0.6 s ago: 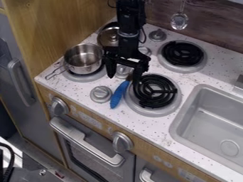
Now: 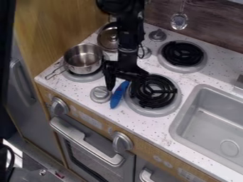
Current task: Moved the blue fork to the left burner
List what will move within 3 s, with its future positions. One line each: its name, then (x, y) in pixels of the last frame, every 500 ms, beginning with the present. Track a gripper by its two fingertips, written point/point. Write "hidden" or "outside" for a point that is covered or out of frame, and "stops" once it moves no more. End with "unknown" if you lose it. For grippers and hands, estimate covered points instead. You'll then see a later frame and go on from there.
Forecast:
blue-handled fork: (123, 89) (123, 89) (123, 89) (124, 89) (133, 91) (142, 94) (151, 96)
black robot gripper: (110, 90)/(133, 97) (112, 90)/(131, 95) (115, 89)/(129, 93) (119, 89)/(129, 92) (128, 91)/(139, 94) (137, 93)/(148, 97) (147, 95)/(158, 99)

